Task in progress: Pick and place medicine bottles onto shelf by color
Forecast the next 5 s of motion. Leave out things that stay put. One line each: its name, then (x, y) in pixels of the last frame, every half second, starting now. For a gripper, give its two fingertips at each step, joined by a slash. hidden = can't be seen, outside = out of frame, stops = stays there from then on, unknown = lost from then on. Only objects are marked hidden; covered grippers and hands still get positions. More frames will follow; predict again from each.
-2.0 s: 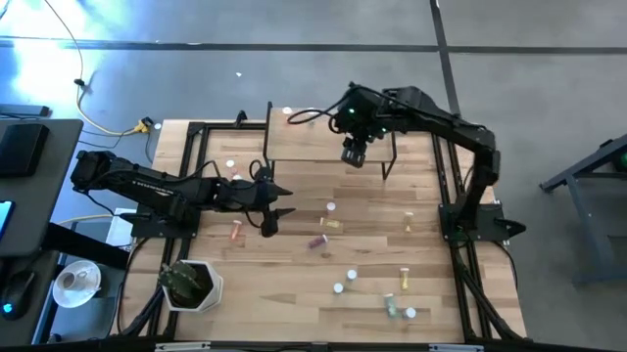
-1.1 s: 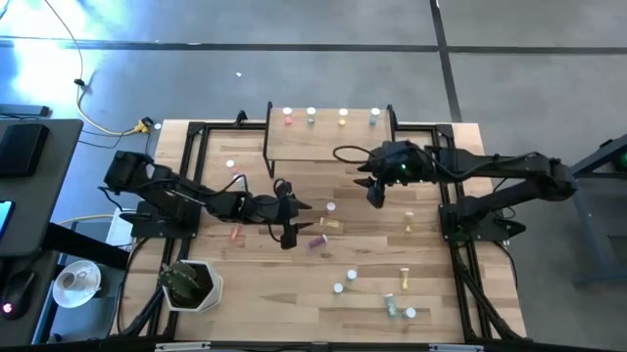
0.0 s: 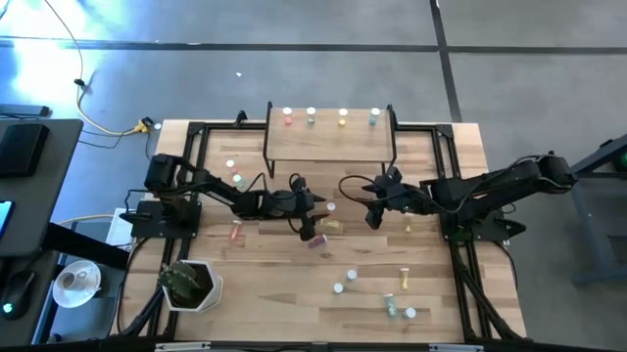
red medicine bottle with white cap: (330, 209) (330, 209) (330, 209) (330, 209) (330, 209) (330, 209) (330, 209) (325, 202) (313, 186) (301, 169) (295, 157)
robot's left gripper: (327, 201)/(329, 214) (331, 201)/(334, 215) (331, 199)/(334, 211) (333, 198)/(335, 211) (331, 200)/(334, 213) (331, 201)/(334, 212) (332, 203)/(333, 210) (333, 201)/(334, 208) (329, 190)/(330, 198) (305, 162)/(308, 170) (281, 132)/(285, 139)

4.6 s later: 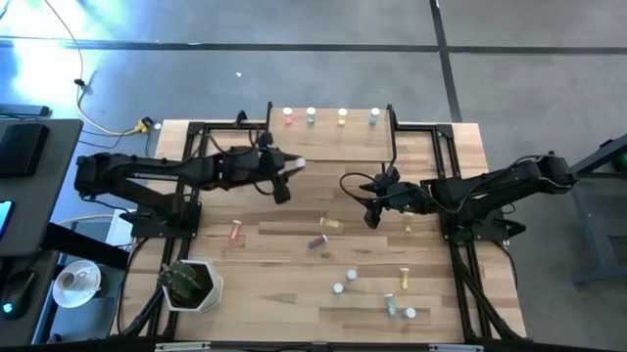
red medicine bottle with white cap: (299, 166) (293, 155) (288, 144) (287, 138) stops
robot's left gripper: (300, 156)/(303, 165) (278, 130)/(283, 137) (285, 134)/(290, 140) (286, 129)/(290, 135) (287, 130)/(292, 135) (285, 129)/(290, 134) (285, 129)/(290, 135) (284, 127)/(291, 135) (284, 122)/(293, 131) (281, 116)/(289, 126) (287, 143)/(293, 156)

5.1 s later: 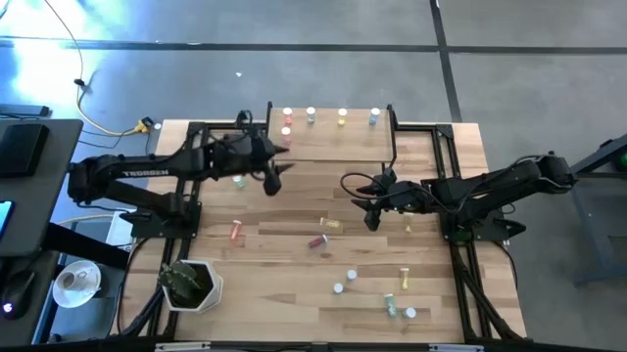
robot's left gripper: (290, 153)/(295, 166) (294, 192)/(296, 205) (294, 208)/(294, 222) stops
robot's right gripper: (351, 201)/(355, 192) (351, 201)/(355, 191) (350, 212)/(354, 199) (357, 245)/(355, 229) (363, 269)/(360, 253) (359, 274)/(354, 254) (347, 287)/(339, 266) (340, 297)/(333, 278) (339, 301)/(333, 283) (340, 300)/(334, 282) (336, 296)/(329, 278)

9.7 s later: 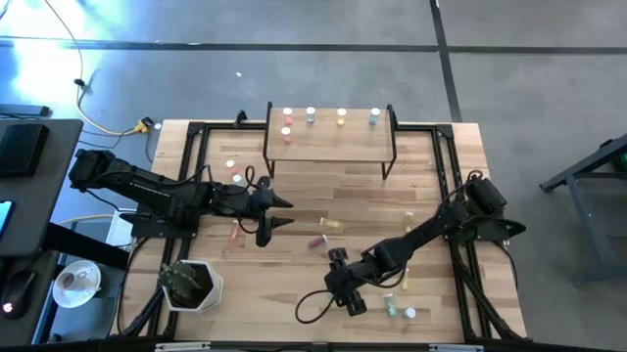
green medicine bottle with white cap: hidden hidden hidden hidden (328, 276) (323, 233) (333, 176) (337, 128) (325, 114) (312, 127) (310, 131)
robot's right gripper: (331, 298)/(327, 282) (331, 299)/(326, 283) (331, 297)/(328, 287) (330, 295)/(328, 288) (324, 282)/(321, 275) (317, 239)/(316, 232) (328, 174)/(329, 167) (334, 119)/(337, 113) (318, 119)/(320, 113) (306, 136)/(307, 130) (305, 137)/(306, 132)

